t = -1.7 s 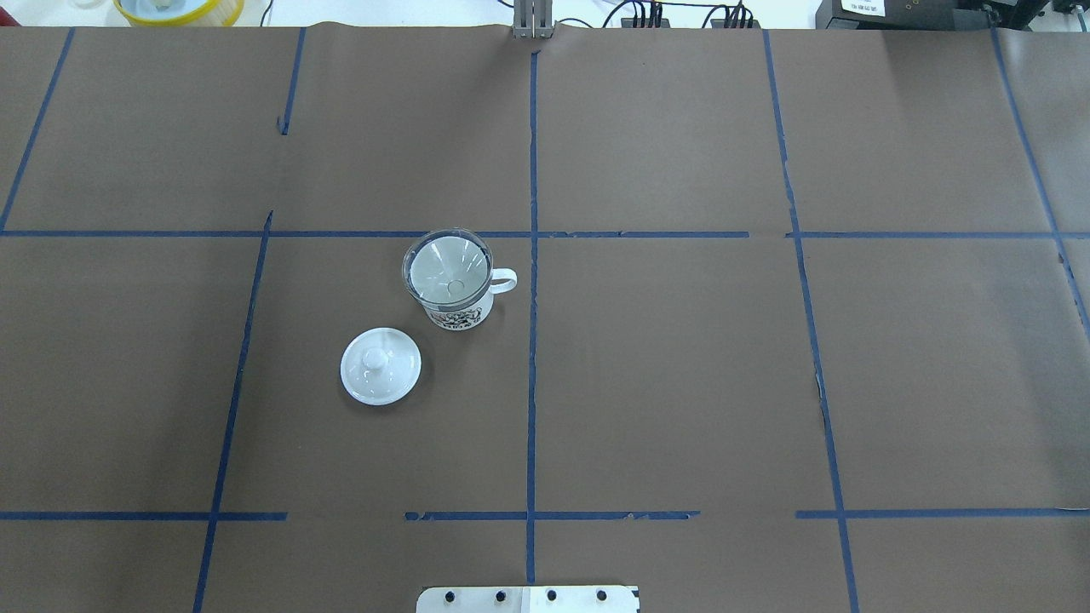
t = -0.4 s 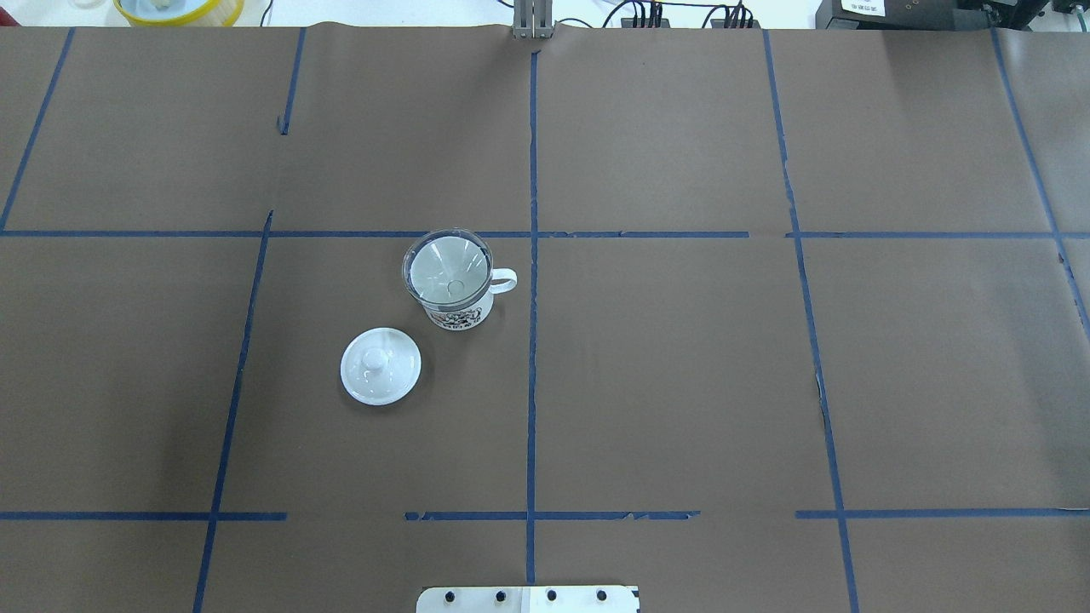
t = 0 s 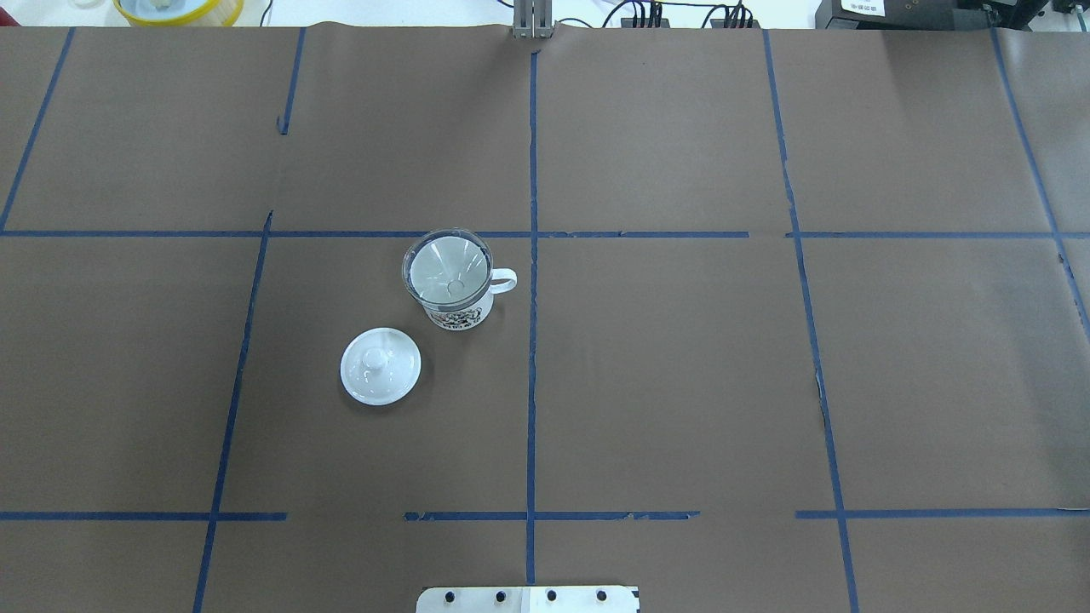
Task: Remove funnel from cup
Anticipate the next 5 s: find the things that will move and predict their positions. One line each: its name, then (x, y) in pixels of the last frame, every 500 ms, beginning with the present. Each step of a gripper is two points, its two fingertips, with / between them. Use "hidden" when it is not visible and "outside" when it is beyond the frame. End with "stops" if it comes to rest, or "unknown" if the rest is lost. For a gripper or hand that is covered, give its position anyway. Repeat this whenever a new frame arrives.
clear glass funnel: (448, 269) (448, 269) (448, 269) (448, 269) (448, 269) (448, 269) (448, 269) (431, 207) (416, 128) (393, 108) (374, 107)
robot's left gripper: outside (109, 76)/(169, 75) (351, 156)/(422, 138) (448, 217)/(514, 195) (460, 253)/(518, 236) (480, 259)/(504, 252) (485, 257)/(488, 256) (475, 217)/(478, 216) (453, 90)/(456, 88) (419, 23)/(420, 20) (383, 66)/(384, 64)

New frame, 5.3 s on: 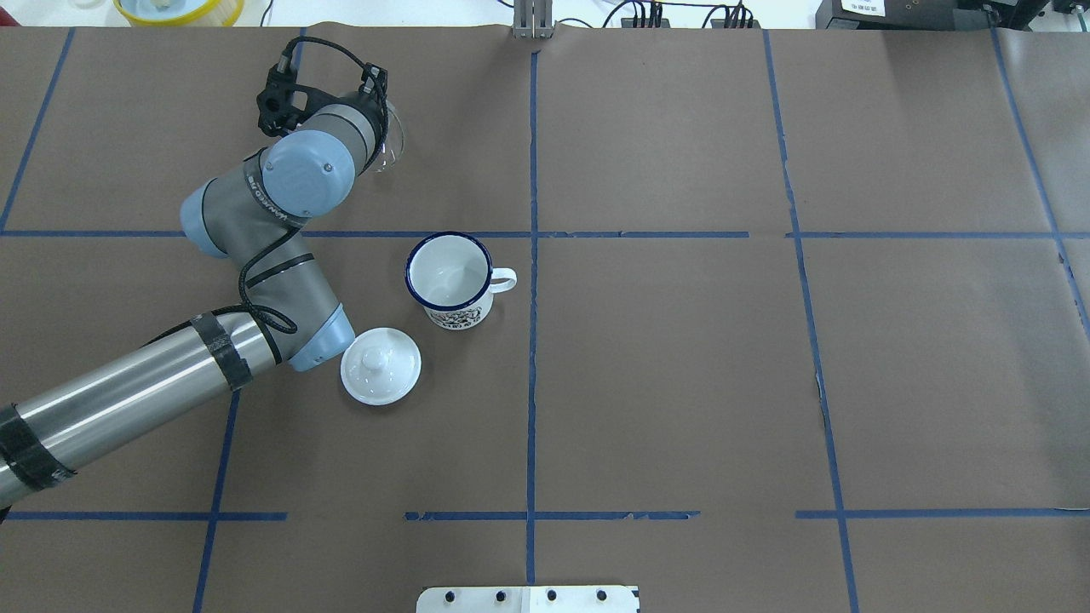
robot's left gripper: (378, 97)/(379, 95) (378, 108)/(379, 105) (382, 116)/(404, 76) (359, 149)/(416, 108) (313, 203)/(391, 188) (349, 293)/(423, 291) (335, 323)/(400, 324) (337, 346)/(395, 346) (348, 354)/(398, 354) (355, 357)/(398, 357) (364, 358)/(388, 358)

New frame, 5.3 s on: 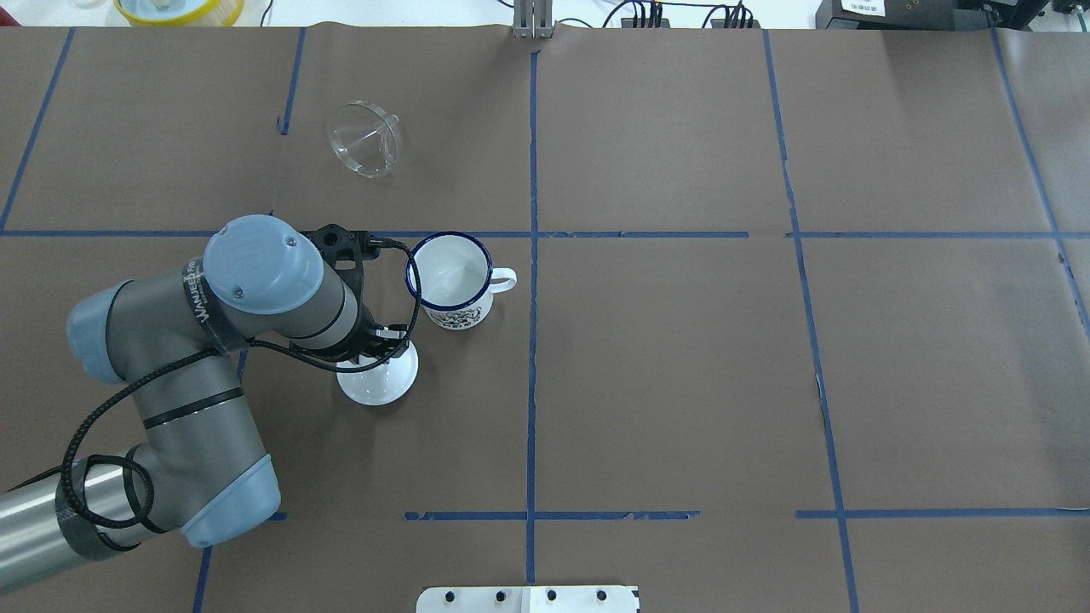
white lid with knob: (376, 366) (375, 334) (404, 283) (435, 261) (443, 262) (444, 263) (445, 264) (447, 268) stops
robot's left gripper: (361, 357)/(386, 357) (348, 319)/(377, 317) (384, 264)/(414, 261) (422, 243)/(450, 240) (426, 244)/(453, 241) (427, 247)/(454, 244) (429, 250)/(455, 247) (431, 253)/(458, 250) (433, 258)/(460, 255) stops

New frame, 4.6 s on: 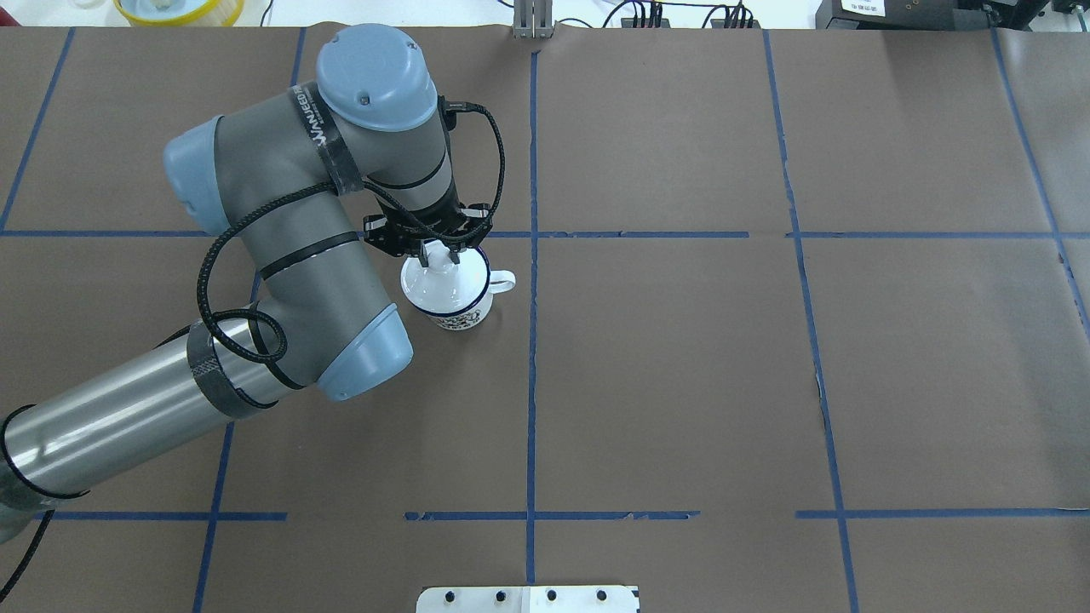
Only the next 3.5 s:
robot's left gripper: (428, 261)/(454, 258) (427, 262)/(455, 259) (411, 254)/(479, 247) (355, 212)/(429, 213) (87, 104)/(162, 135) outside outside outside

